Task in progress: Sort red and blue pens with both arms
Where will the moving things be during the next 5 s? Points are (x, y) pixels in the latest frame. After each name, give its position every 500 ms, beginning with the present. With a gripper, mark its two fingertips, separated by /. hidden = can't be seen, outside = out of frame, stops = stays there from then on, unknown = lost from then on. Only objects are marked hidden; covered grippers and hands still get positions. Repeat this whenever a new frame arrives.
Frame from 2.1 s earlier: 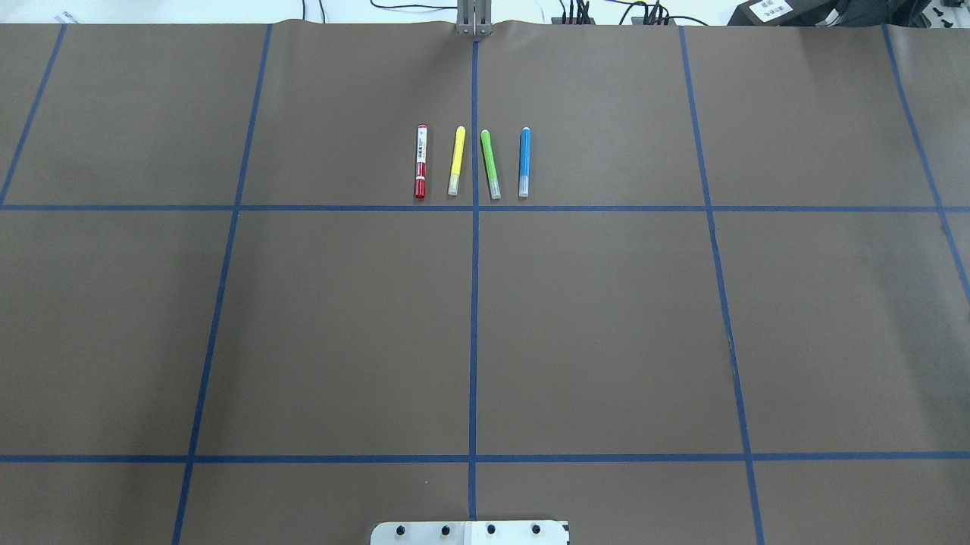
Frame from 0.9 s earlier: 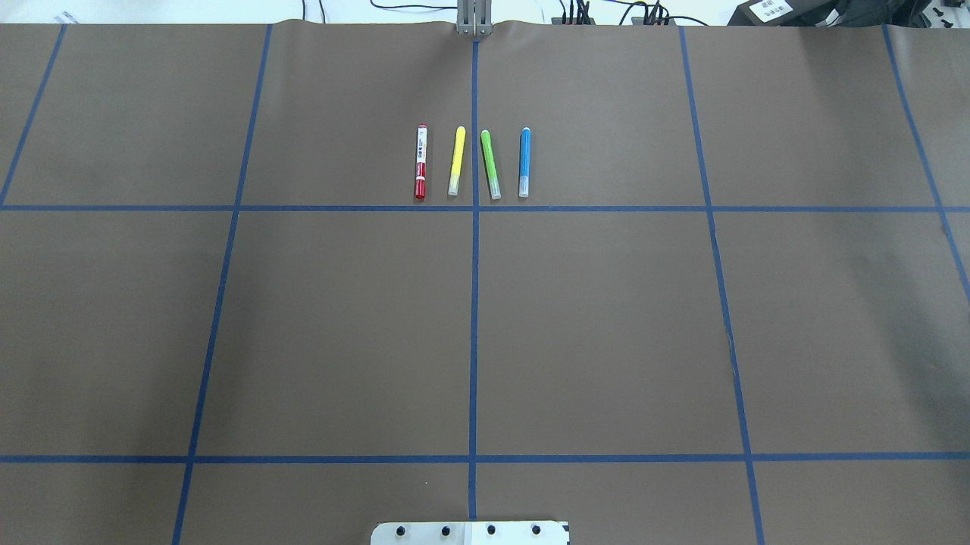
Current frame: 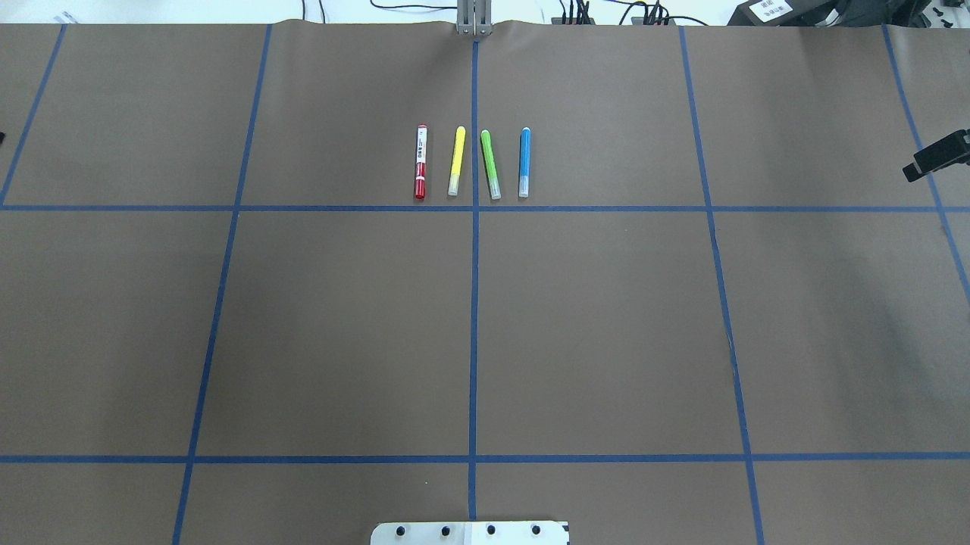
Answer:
red and white marker: (421, 162) (421, 162) (421, 162) (421, 162) (421, 162) (421, 162) (421, 162) (421, 157) (420, 146) (382, 123) (273, 132)
left gripper: outside (174, 144)/(116, 138) (287, 154)/(229, 153) (382, 154)/(332, 152) (425, 170)/(385, 167) (438, 183)/(402, 180) (432, 193)/(409, 190) (430, 189)/(412, 186) (428, 178)/(412, 177) (390, 161)/(373, 159) (273, 180)/(255, 176)

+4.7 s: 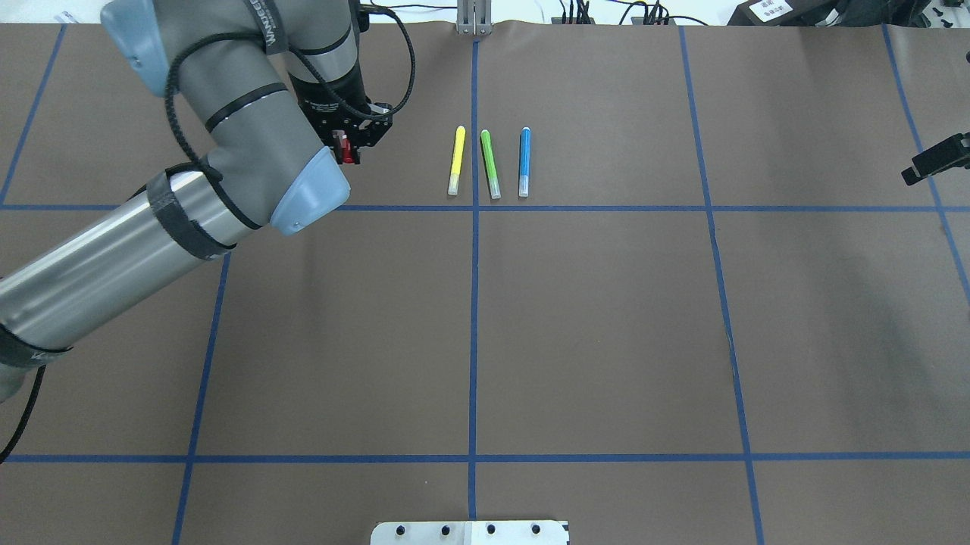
red and white marker: (349, 121) (222, 139) (74, 132) hidden hidden hidden hidden hidden hidden hidden hidden
left gripper: (356, 162)/(338, 159) (217, 192)/(199, 187) (45, 190)/(29, 182) outside outside outside outside outside outside outside outside

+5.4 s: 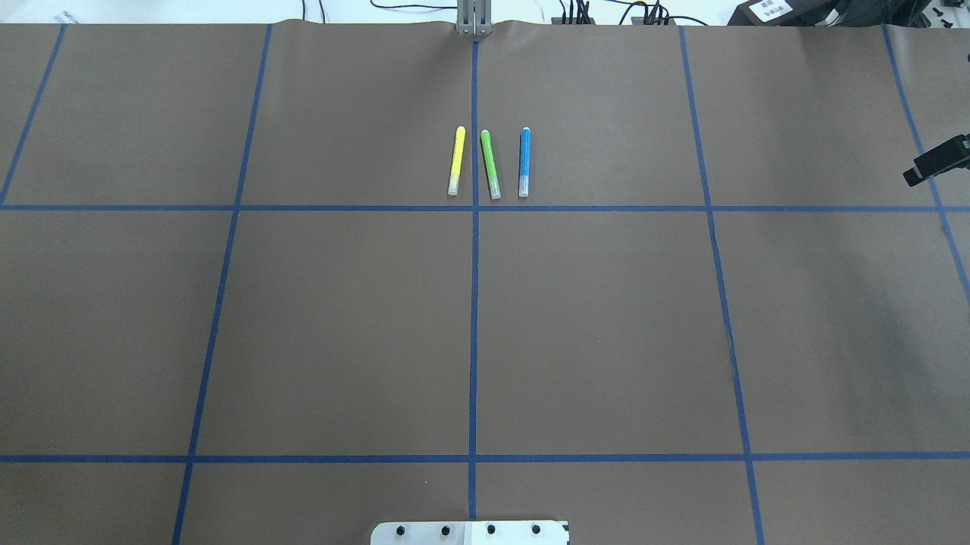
right gripper: (908, 182)/(967, 167) (908, 182)/(967, 167) (909, 183)/(967, 168) (909, 183)/(967, 168) (907, 184)/(966, 169) (904, 186)/(963, 171) (873, 179)/(932, 166) (825, 168)/(884, 157) (723, 168)/(784, 161) (610, 170)/(671, 168) (541, 169)/(599, 174)

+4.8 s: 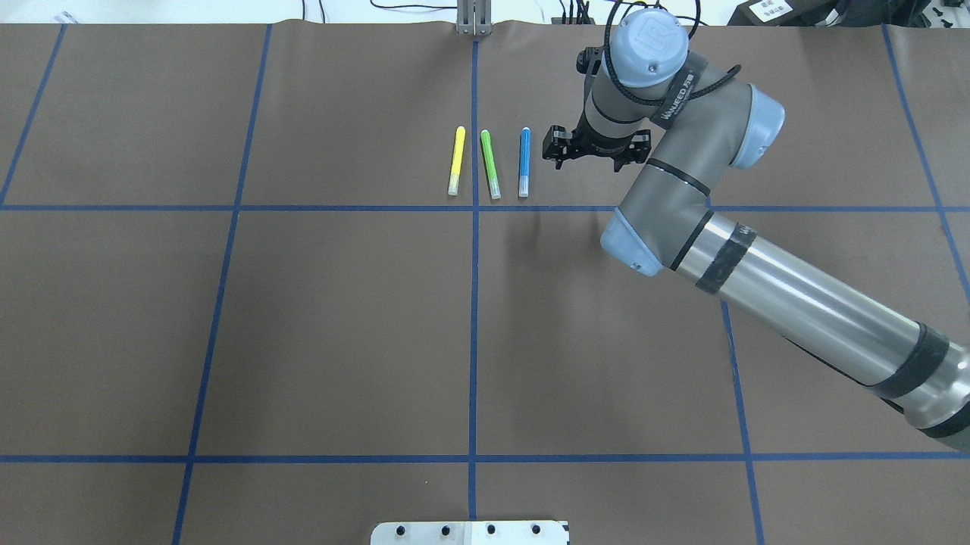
blue pen: (524, 162) (524, 162) (524, 162) (524, 162) (524, 162) (524, 162) (524, 162) (524, 162) (524, 138) (567, 114) (681, 104)
right gripper: (558, 167)/(617, 170) (516, 174)/(570, 182) (510, 182)/(554, 188) (501, 184)/(540, 190) (503, 190)/(533, 194) (508, 191)/(533, 194) (512, 192)/(532, 194) (515, 192)/(531, 194) (514, 170)/(529, 173) (558, 148)/(573, 151) (680, 139)/(697, 139)

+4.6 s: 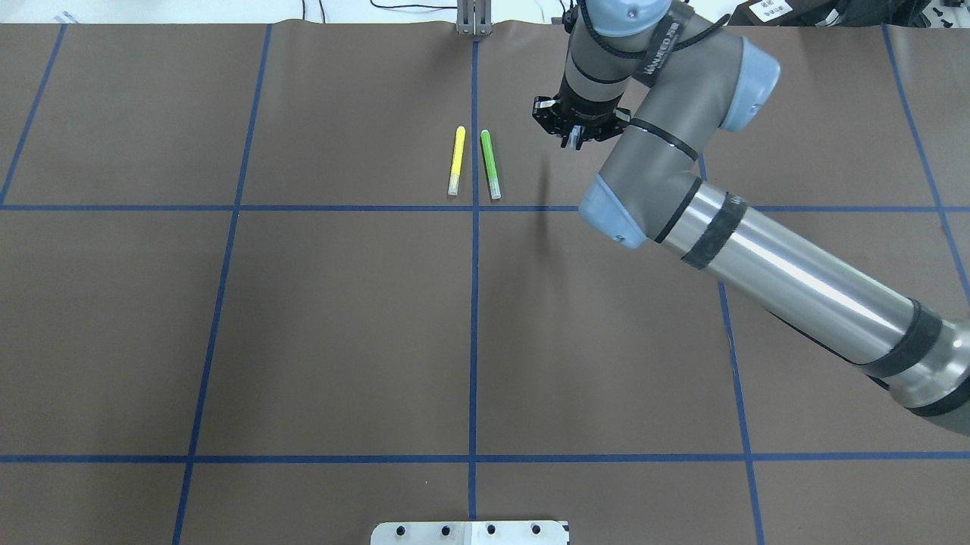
blue pen: (573, 111) (698, 102) (808, 95) hidden hidden hidden hidden hidden hidden hidden hidden
right gripper: (564, 145)/(579, 148) (698, 138)/(715, 137) (815, 132)/(835, 127) outside outside outside outside outside outside outside outside

